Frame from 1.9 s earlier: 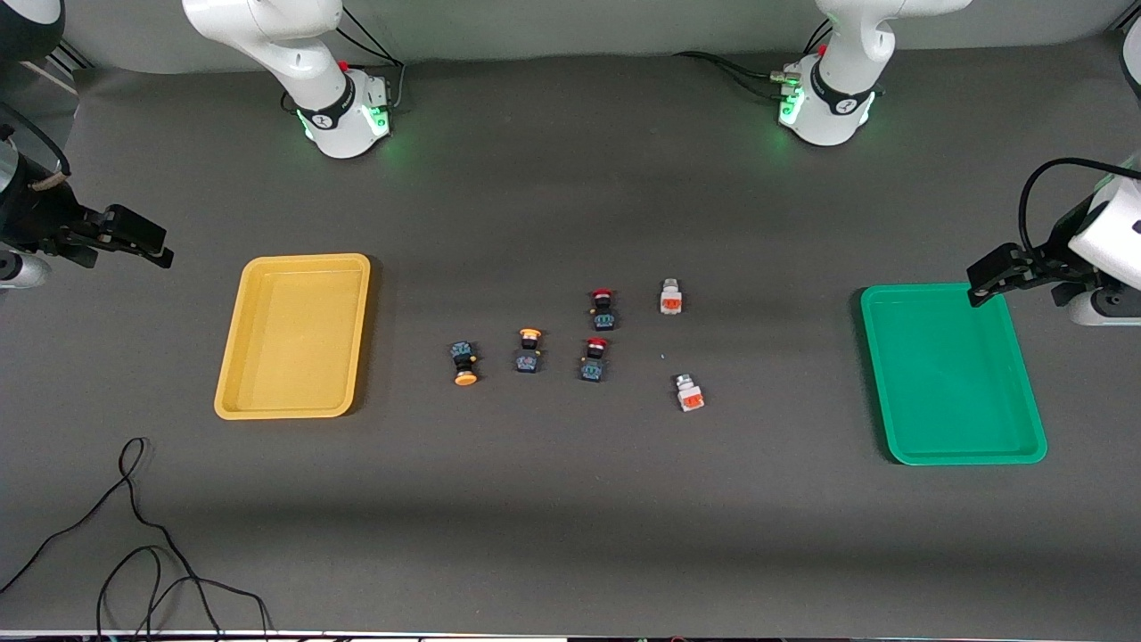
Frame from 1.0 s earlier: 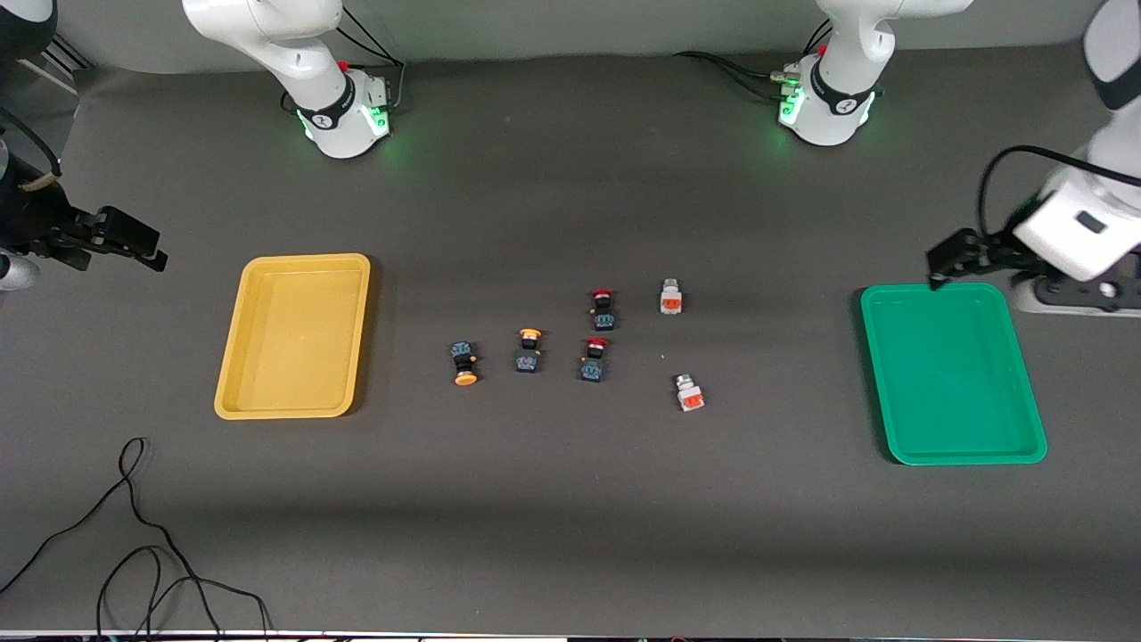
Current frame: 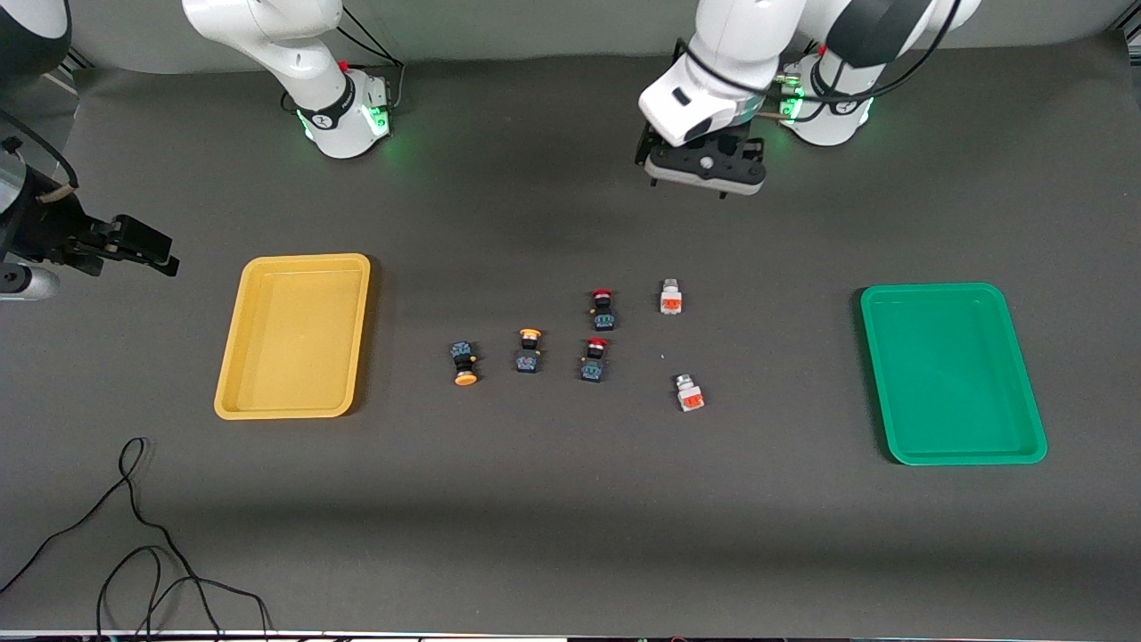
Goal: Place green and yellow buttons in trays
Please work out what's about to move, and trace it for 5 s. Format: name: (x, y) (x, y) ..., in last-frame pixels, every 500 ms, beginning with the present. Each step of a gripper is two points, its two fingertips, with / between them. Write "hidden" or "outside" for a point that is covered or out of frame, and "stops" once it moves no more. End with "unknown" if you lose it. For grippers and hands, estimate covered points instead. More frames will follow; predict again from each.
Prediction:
white and orange button switch: (670, 296) (670, 296) (670, 296) hidden hidden hidden hidden (1002, 328) (961, 358) (916, 376) (916, 379)
yellow-capped black button: (463, 362) (463, 362) (463, 362) (463, 362) (463, 362) (463, 362) (463, 362) hidden hidden (377, 331) (288, 310)
robot's left gripper: (656, 183)/(720, 194) (648, 250)/(701, 259) (672, 296)/(719, 300) (650, 302)/(695, 307) (647, 299)/(676, 302) (663, 313)/(683, 314) (746, 299)/(772, 296) (959, 324)/(986, 322) (946, 366)/(968, 365) (906, 384)/(927, 381) (916, 384)/(956, 377)
robot's right gripper: (104, 270)/(173, 270) (110, 270)/(177, 271) (157, 259)/(218, 258) (281, 263)/(341, 264) (358, 298)/(412, 298) (430, 327)/(477, 326) (443, 350)/(488, 350) (455, 359)/(484, 359) (456, 358)/(478, 357) (374, 318)/(399, 318) (264, 295)/(288, 291)

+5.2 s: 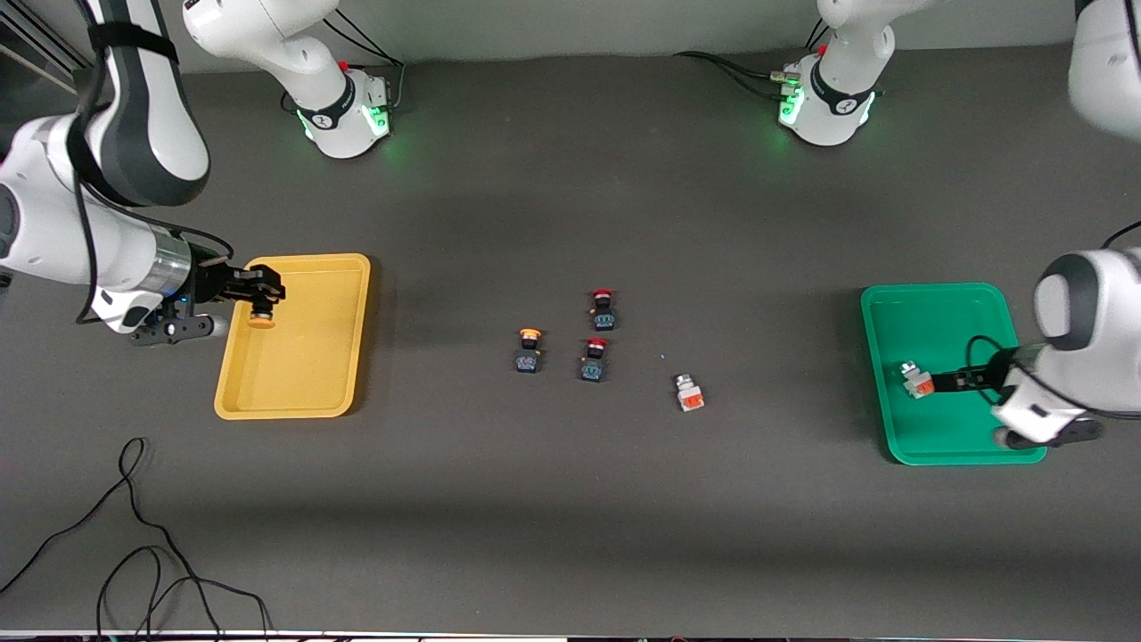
white and orange button switch: (688, 392) (688, 392) (688, 392) hidden hidden hidden hidden hidden (971, 371) (1013, 364) (974, 372)
yellow-capped black button: (260, 303) (282, 313) (302, 321) (312, 328) stops
robot's left gripper: (937, 380)/(990, 372) (927, 379)/(990, 377) (745, 377)/(804, 383) (668, 389)/(719, 375) (677, 410)/(722, 394) (660, 397)/(702, 384) (674, 398)/(693, 392) (756, 371)/(781, 366) (973, 363)/(1000, 366) (991, 358)/(1015, 360) (962, 369)/(984, 370)
robot's right gripper: (260, 298)/(283, 294) (279, 309)/(300, 305) (295, 322)/(316, 319) (299, 327)/(322, 323) (288, 328)/(332, 321) (292, 318)/(335, 312) (306, 305)/(353, 306) (420, 298)/(470, 311) (490, 322)/(537, 334) (503, 335)/(548, 345) (511, 347)/(548, 354)

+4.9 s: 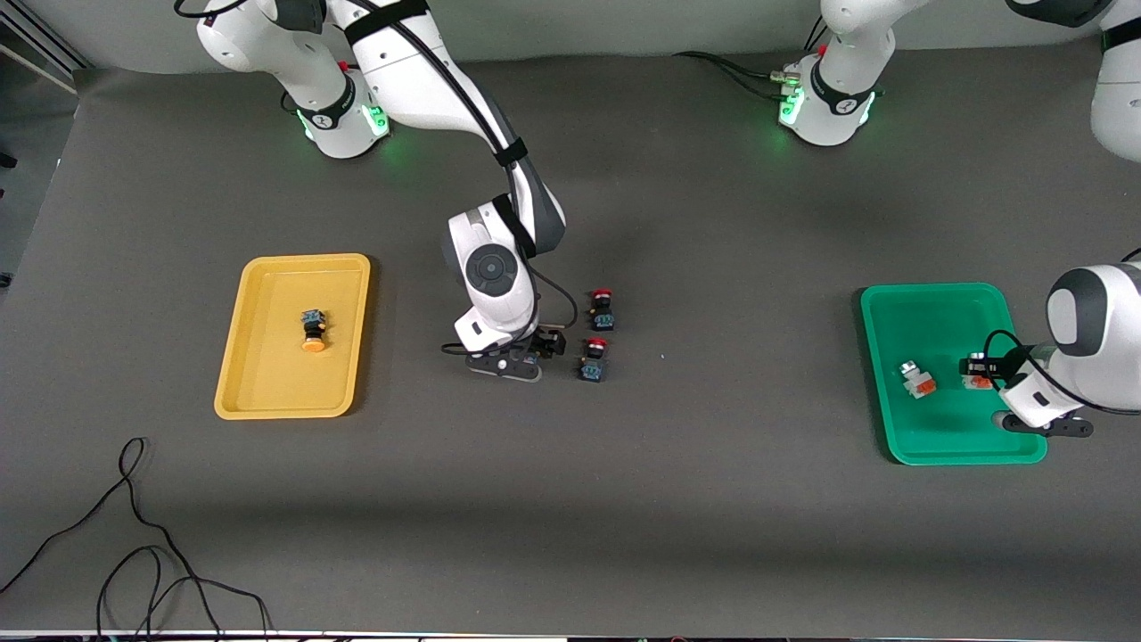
yellow-capped black button: hidden hidden hidden (320, 303) (223, 323) (236, 336) (247, 339) (261, 340) stops
robot's left gripper: (965, 367)/(987, 368) (955, 372)/(983, 372) (1009, 383)/(1068, 381) (1087, 322)/outside (1075, 260)/outside (1044, 257)/outside (1040, 242)/(1136, 243) (998, 243)/(1084, 243) (995, 242)/(1080, 242) (984, 243)/(1066, 244) (978, 247)/(1058, 248)
robot's right gripper: (505, 345)/(549, 353) (521, 353)/(540, 357) (470, 336)/(491, 339) (310, 296)/(336, 293) (209, 321)/(233, 314) (226, 343)/(248, 337) (235, 341)/(257, 336) (257, 340)/(277, 337) (256, 340)/(274, 337) (251, 346)/(285, 340) (238, 356)/(277, 348)

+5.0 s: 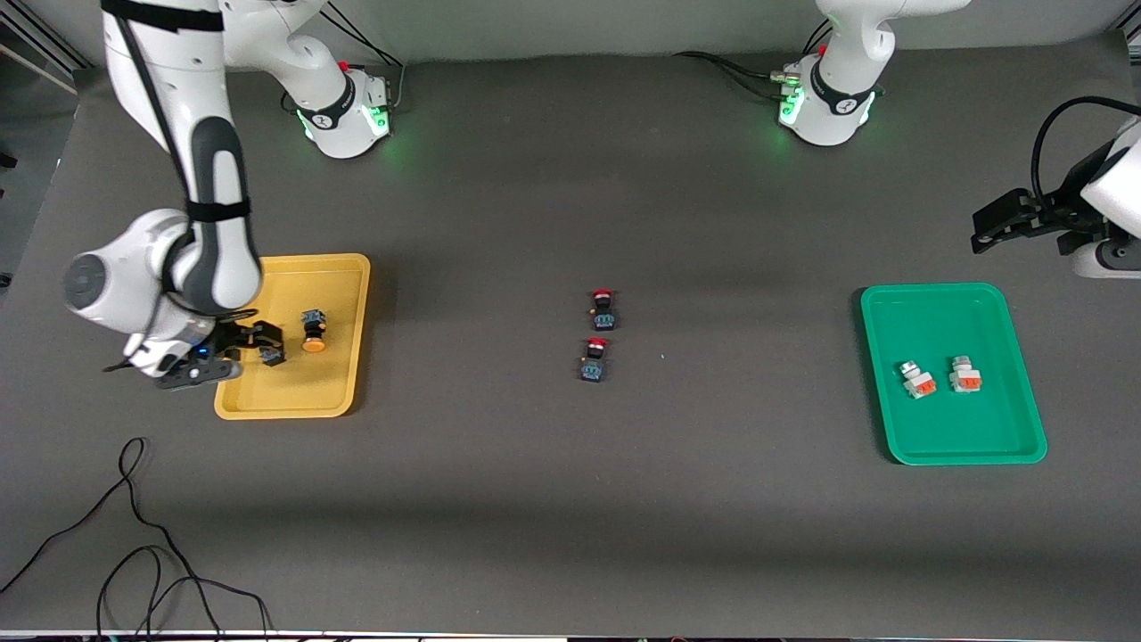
robot's right gripper: (237, 356)/(277, 348) (146, 346)/(190, 333) (94, 297)/(148, 287) (96, 280)/(160, 278) (93, 279)/(157, 278) (85, 287)/(151, 286) (80, 281)/(147, 276) (83, 266)/(151, 261) (97, 255)/(163, 250) (111, 253)/(176, 248) (113, 254)/(178, 249)

